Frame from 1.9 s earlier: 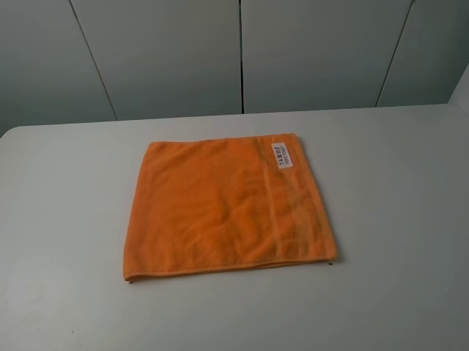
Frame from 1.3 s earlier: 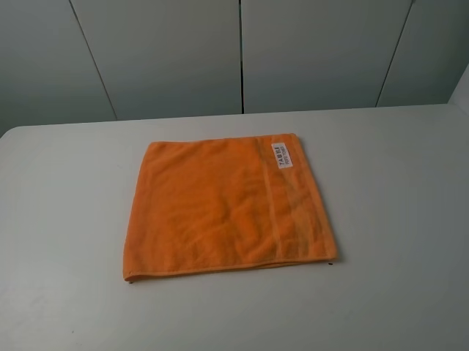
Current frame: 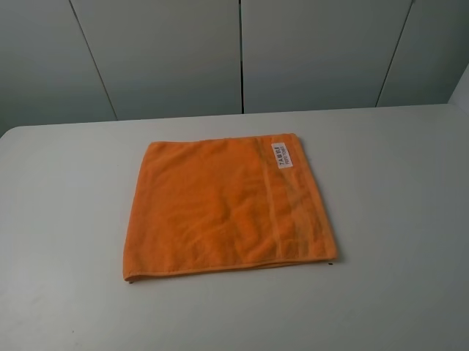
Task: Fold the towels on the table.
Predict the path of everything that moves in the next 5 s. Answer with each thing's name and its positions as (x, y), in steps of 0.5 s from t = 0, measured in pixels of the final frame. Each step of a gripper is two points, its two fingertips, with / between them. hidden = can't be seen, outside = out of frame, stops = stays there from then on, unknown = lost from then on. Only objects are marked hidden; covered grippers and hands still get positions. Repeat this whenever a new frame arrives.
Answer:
left gripper: outside outside outside (117, 219)/(112, 177) (128, 254)/(125, 209) (143, 262)/(140, 215) (142, 287)/(142, 239) (139, 301)/(141, 250) (140, 300)/(143, 257) (143, 297)/(145, 264) (145, 290)/(145, 280)
right gripper: outside outside outside (328, 282)/(323, 217) (312, 294)/(304, 232) (317, 286)/(303, 232) (315, 281)/(301, 230) (314, 285)/(299, 234) (314, 287)/(302, 239) (314, 288)/(305, 244) (312, 286)/(307, 250)

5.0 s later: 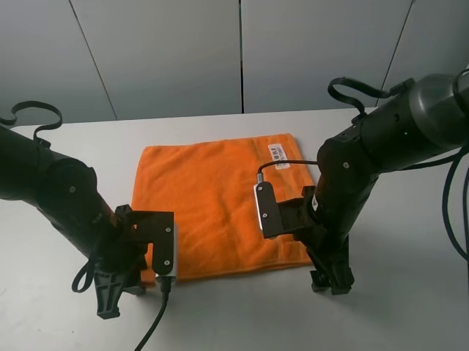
orange towel: (222, 208) (221, 204) (219, 200) (218, 194) (217, 185) (216, 168) (222, 159) (227, 158) (226, 161) (223, 162) (219, 163)
left gripper: (145, 290)/(145, 280) (135, 272)/(135, 264) (126, 254)/(126, 248) (120, 228)/(120, 223) (117, 196)/(117, 191) (118, 162)/(118, 158) (135, 144)/(135, 139) (146, 143)/(146, 138) (147, 145)/(147, 141) (143, 147)/(144, 142) (134, 150)/(138, 142)
right gripper: (312, 286)/(307, 250) (310, 262)/(306, 238) (307, 237)/(305, 225) (304, 205)/(302, 199) (298, 166)/(296, 161) (290, 136)/(288, 131) (295, 128)/(293, 123) (292, 126)/(290, 121) (286, 132)/(284, 127) (286, 131)/(288, 128) (291, 123)/(301, 124)

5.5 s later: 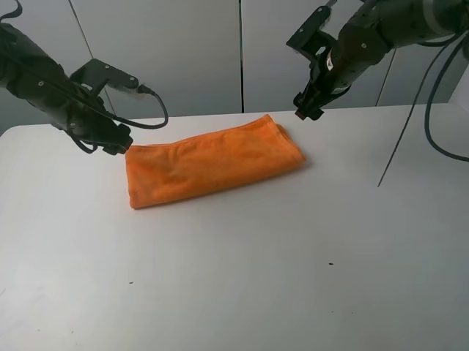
orange towel: (214, 163) (214, 163) (214, 163) (214, 163) (214, 163) (213, 164) (212, 165) (209, 167) (206, 169) (203, 171) (195, 172)
left gripper: (125, 152)/(131, 143) (96, 165)/(138, 165) (98, 176)/(138, 171) (101, 185)/(141, 180) (103, 191)/(142, 185) (102, 192)/(141, 187) (101, 193)/(140, 189) (100, 193)/(138, 190) (98, 189)/(135, 193) (95, 186)/(131, 195) (95, 186)/(131, 195)
right gripper: (297, 114)/(314, 119) (288, 115)/(328, 97) (282, 133)/(320, 122) (285, 137)/(322, 135) (280, 141)/(317, 143) (264, 144)/(305, 148) (252, 148)/(296, 151) (253, 153)/(283, 152) (260, 150)/(269, 147) (256, 147)/(264, 145) (234, 139)/(241, 139)

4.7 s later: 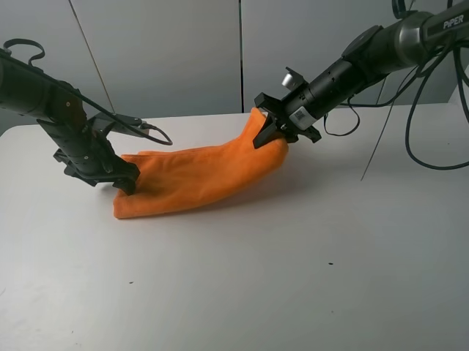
orange towel: (202, 173) (191, 172) (176, 176) (170, 181) (166, 183) (165, 186) (164, 187) (163, 188) (161, 189) stops
left gripper: (95, 186)/(130, 195) (95, 186)/(131, 195) (95, 186)/(132, 195) (95, 186)/(132, 194) (95, 186)/(132, 194) (96, 186)/(133, 193) (93, 180)/(131, 187) (64, 137)/(107, 143) (27, 94)/(75, 99) (2, 66)/(52, 69) (0, 62)/(49, 65)
right gripper: (255, 148)/(263, 146) (221, 135)/(228, 136) (190, 144)/(197, 145) (172, 147)/(180, 150) (160, 149)/(168, 152) (153, 155)/(161, 158) (154, 160)/(162, 163) (140, 160)/(155, 168) (100, 160)/(137, 180) (76, 155)/(127, 181) (77, 161)/(129, 180)

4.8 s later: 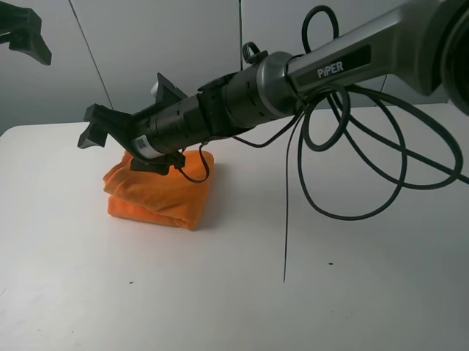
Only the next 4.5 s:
right gripper: (78, 146)/(131, 168) (75, 190)/(126, 202) (93, 139)/(152, 147) (296, 112)/(347, 123) (405, 136)/(458, 150) outside outside outside outside outside

